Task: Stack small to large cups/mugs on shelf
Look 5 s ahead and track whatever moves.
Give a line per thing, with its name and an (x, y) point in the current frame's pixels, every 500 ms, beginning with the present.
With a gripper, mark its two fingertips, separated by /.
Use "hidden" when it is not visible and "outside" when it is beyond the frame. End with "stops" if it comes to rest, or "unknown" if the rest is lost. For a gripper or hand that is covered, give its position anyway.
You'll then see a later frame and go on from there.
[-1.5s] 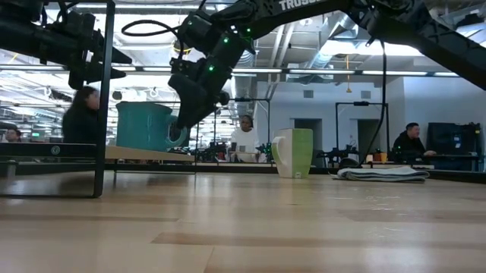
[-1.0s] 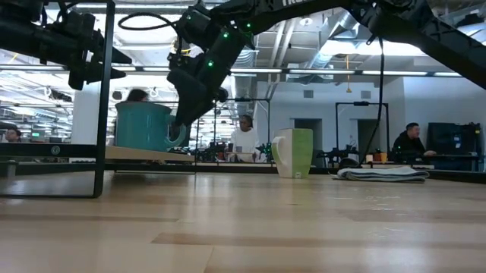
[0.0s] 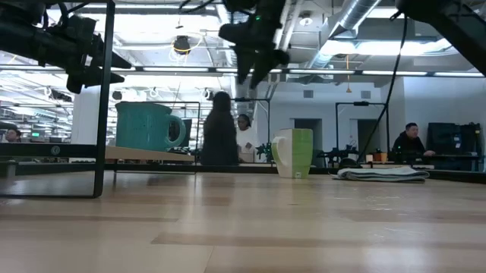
robot's right gripper: (242, 85)/(254, 89) (266, 92)/(283, 92) (257, 110)/(277, 108) (264, 117)/(287, 114) (281, 50)/(303, 52) (323, 5)/(341, 12) (303, 19)/(317, 39) (244, 54)/(256, 75) (242, 71)/(254, 91) (248, 83)/(262, 101) (269, 109)/(284, 123)

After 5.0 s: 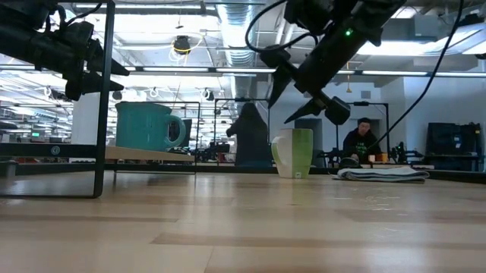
robot's right gripper: (269, 109)/(284, 123) (271, 111)/(286, 125) (269, 119)/(285, 133) (259, 139)/(271, 148) (255, 135)/(266, 144) (257, 137)/(265, 143) (274, 143)/(284, 148) (296, 119)/(305, 124) (306, 126)/(315, 130) (308, 132)/(317, 136) (305, 141)/(308, 143)

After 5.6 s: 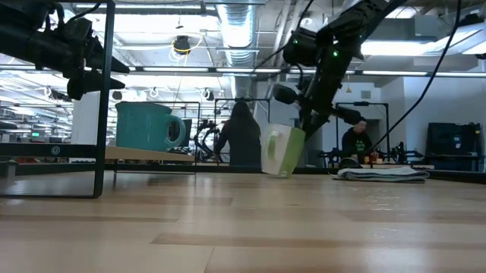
light green and white mug: (283, 150) (271, 121) (284, 116) (301, 117) (313, 143) (303, 143) (300, 143) stops
robot's left gripper: (124, 85)/(129, 72) (124, 86)/(129, 72) (120, 97)/(126, 83) stops
robot's right gripper: (297, 141)/(298, 141) (277, 107)/(277, 107) (277, 105)/(277, 105) (280, 95)/(280, 95) (283, 130)/(282, 130) (279, 120)/(272, 122) (278, 120)/(270, 121) (266, 92)/(260, 95) (319, 55)/(315, 65) (345, 71)/(339, 78) (350, 95)/(343, 102)

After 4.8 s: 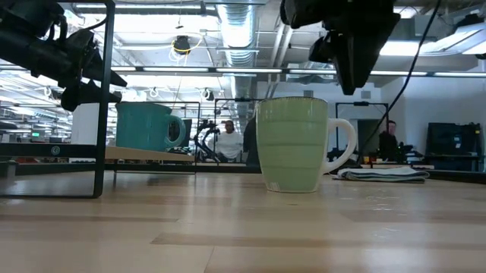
light green and white mug: (299, 143) (299, 143) (299, 143) (298, 143) (298, 143) (298, 143) (298, 143) (298, 143) (297, 143) (285, 132) (261, 109)
robot's right gripper: (358, 88)/(348, 95) (347, 99)/(342, 105) (351, 110)/(345, 116) (347, 121)/(342, 125) (338, 126)/(334, 130) (337, 125)/(332, 130) (337, 126)/(332, 130) (336, 126)/(332, 130) (339, 135)/(336, 138) (334, 135)/(332, 137) (304, 116)/(303, 118)

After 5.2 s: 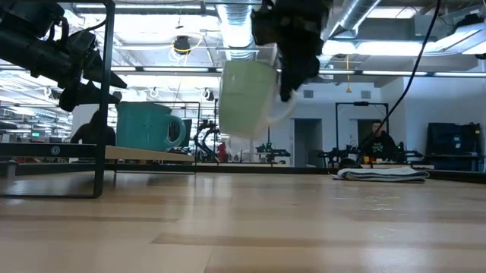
light green and white mug: (251, 99) (228, 70) (207, 52) (172, 64) (151, 83) (140, 104) (139, 104) (139, 104) (139, 110) (138, 112) (135, 113)
robot's left gripper: (119, 100)/(126, 87) (124, 91)/(129, 78) (128, 63)/(131, 48) (114, 51)/(117, 37) (112, 57)/(115, 44) stops
robot's right gripper: (283, 97)/(284, 99) (251, 67)/(252, 70) (233, 58)/(235, 61) (199, 68)/(200, 71) (177, 83)/(179, 86) (176, 110)/(178, 112) (167, 105)/(169, 108) (169, 107)/(171, 109) (170, 121)/(172, 122) stops

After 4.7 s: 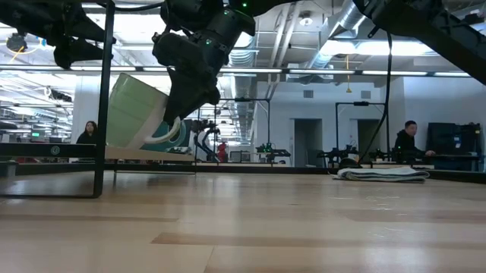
light green and white mug: (137, 112) (133, 113) (134, 113) (134, 113) (125, 114) stops
robot's right gripper: (167, 122)/(170, 124) (164, 116)/(167, 119) (166, 117)/(169, 119) (165, 116)/(168, 119) (165, 115)/(169, 118) (163, 114)/(169, 118) (194, 128)/(198, 131) (207, 56)/(211, 64) outside outside outside

